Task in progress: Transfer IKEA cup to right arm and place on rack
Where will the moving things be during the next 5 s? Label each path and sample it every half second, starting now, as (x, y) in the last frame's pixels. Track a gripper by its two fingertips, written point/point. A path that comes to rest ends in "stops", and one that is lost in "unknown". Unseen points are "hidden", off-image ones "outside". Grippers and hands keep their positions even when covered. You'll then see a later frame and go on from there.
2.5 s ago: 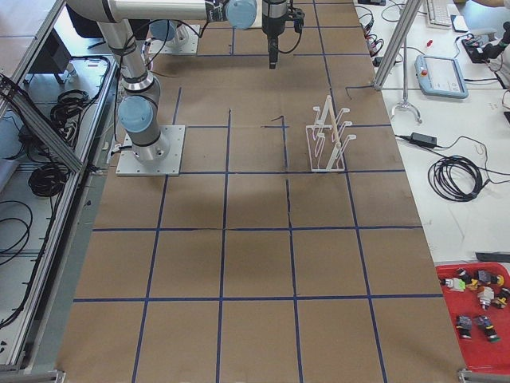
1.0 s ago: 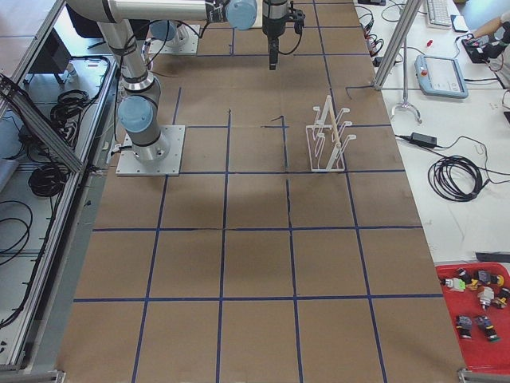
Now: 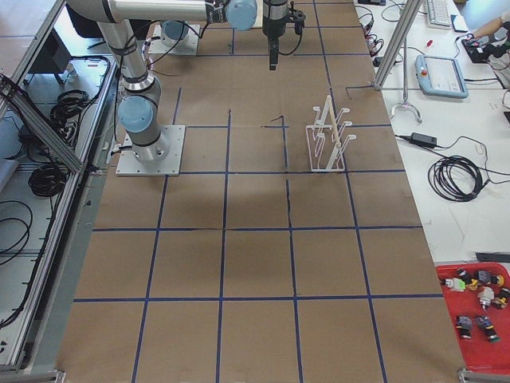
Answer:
robot's left gripper: outside outside outside (270, 7)/(270, 16) (268, 13)/(269, 22) (269, 14)/(269, 22) (273, 16)/(273, 17) (278, 2)/(278, 2) outside outside outside
robot's right gripper: (272, 54)/(272, 70) (272, 55)/(272, 71) (272, 56)/(272, 71) (273, 56)/(273, 71) (283, 55)/(283, 70) (297, 50)/(296, 67) (302, 46)/(298, 64) (305, 46)/(298, 65) (305, 37)/(296, 58) (291, 39)/(281, 61) (280, 43)/(268, 62)

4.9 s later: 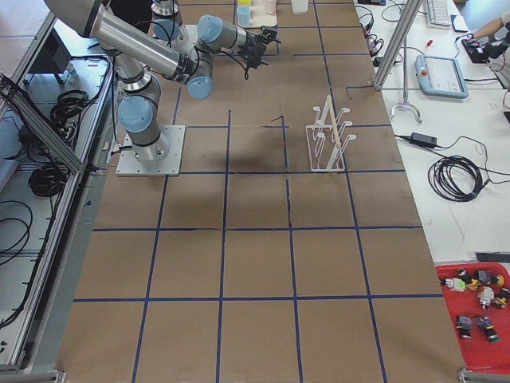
white cup: (300, 4) (308, 6) (296, 19) (288, 25) (282, 28) stops
robot's left gripper: outside (306, 0)/(306, 0) (293, 17)/(293, 17) (279, 25)/(279, 25) (273, 27)/(273, 27) (273, 27)/(272, 27) (273, 27)/(272, 27) (273, 27)/(273, 27) (273, 27)/(273, 27) (275, 26)/(272, 26) (281, 21)/(266, 21)
robot's right gripper: (281, 44)/(269, 63) (281, 31)/(271, 51) (281, 25)/(271, 47) (282, 31)/(270, 51) (284, 32)/(270, 49) (286, 26)/(272, 43) (290, 27)/(276, 44) (293, 27)/(280, 43) (293, 28)/(282, 42) stops

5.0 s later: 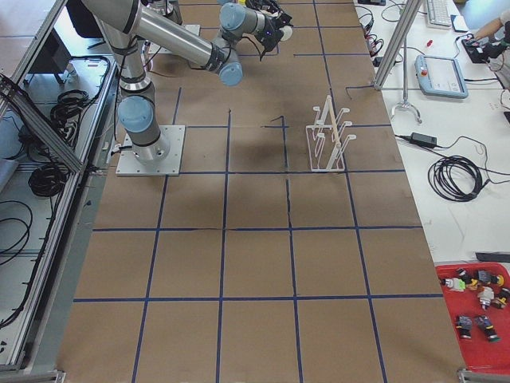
white cup: (283, 30) (301, 38) (320, 45) (336, 56) (350, 74) (351, 92) (347, 101) (347, 103) (347, 102) (348, 102) (347, 106)
robot's left gripper: (282, 21)/(266, 21) (291, 8)/(278, 8) (297, 7)/(291, 8) (293, 3)/(294, 9) outside outside outside outside outside outside/(244, 2) (244, 8)/(244, 16)
robot's right gripper: (293, 27)/(283, 40) (303, 27)/(295, 41) (325, 37)/(321, 54) (346, 52)/(347, 68) (359, 66)/(362, 80) (359, 83)/(362, 97) (354, 95)/(357, 108) stops

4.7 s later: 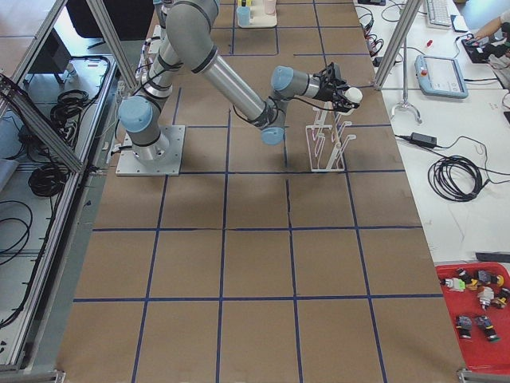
white cup: (349, 101) (346, 110) (343, 118) stops
light blue cup: (244, 16) (244, 16) (244, 16) (247, 11) (251, 5) hidden hidden hidden (308, 2) (303, 9) (298, 17)
robot's left gripper: outside/(246, 8) (244, 12)/(244, 20) (245, 14)/(245, 22) (246, 18)/(246, 20) (252, 7)/(252, 7) outside outside outside outside (295, 12)/(295, 12) (290, 21)/(290, 21)
robot's right gripper: (357, 93)/(360, 107) (355, 94)/(358, 108) (352, 93)/(356, 111) (354, 86)/(358, 105) (352, 62)/(357, 80) (332, 32)/(335, 54) (312, 17)/(311, 43) (302, 15)/(296, 39) (301, 23)/(290, 42) (296, 38)/(282, 54) (295, 28)/(281, 44)

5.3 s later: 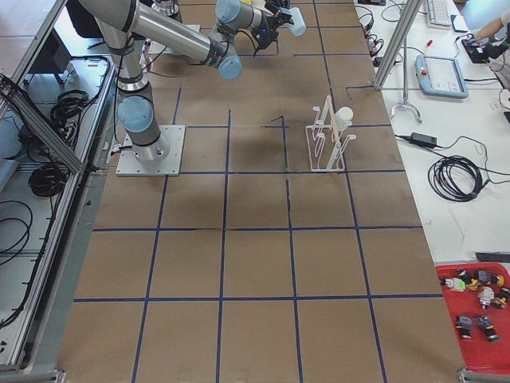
light blue cup: (295, 22) (295, 22) (295, 23) (296, 24) (296, 25) (296, 25) (296, 25) (305, 28) (330, 34) (349, 57) (362, 83)
robot's left gripper: (290, 22)/(289, 22) (289, 21)/(289, 21) (289, 21)/(289, 21) (289, 21)/(289, 21) (289, 21)/(289, 21) (290, 20)/(289, 20) (295, 17)/(283, 17) (300, 3)/(287, 3) outside outside/(311, 5) outside/(289, 2)
robot's right gripper: (293, 25)/(279, 40) (296, 22)/(281, 37) (301, 20)/(286, 35) (305, 19)/(290, 34) (306, 20)/(292, 34) (305, 22)/(294, 33) (305, 22)/(294, 32) (313, 23)/(302, 35) (338, 26)/(330, 42) (357, 48)/(352, 67) (371, 78)/(370, 95)

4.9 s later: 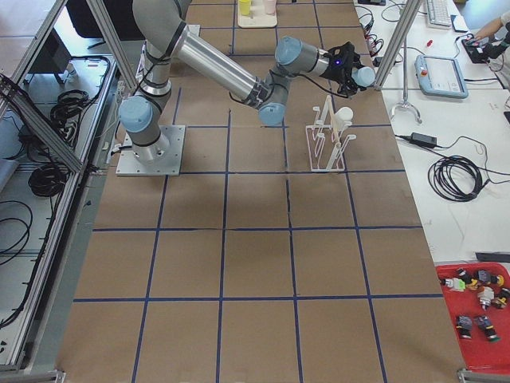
light blue cup: (362, 77) (364, 96) (366, 115) (362, 123) (358, 130) (354, 135) (351, 139) (348, 143) stops
robot's left gripper: outside/(296, 4) outside stops
robot's right gripper: (368, 71)/(366, 89) (374, 90)/(375, 106) (372, 107)/(374, 122) (366, 118)/(369, 133) (363, 123)/(365, 138) (360, 121)/(363, 141) (367, 113)/(370, 133) (371, 86)/(375, 107) (344, 65)/(347, 83) (302, 53)/(305, 70) (285, 54)/(287, 70)

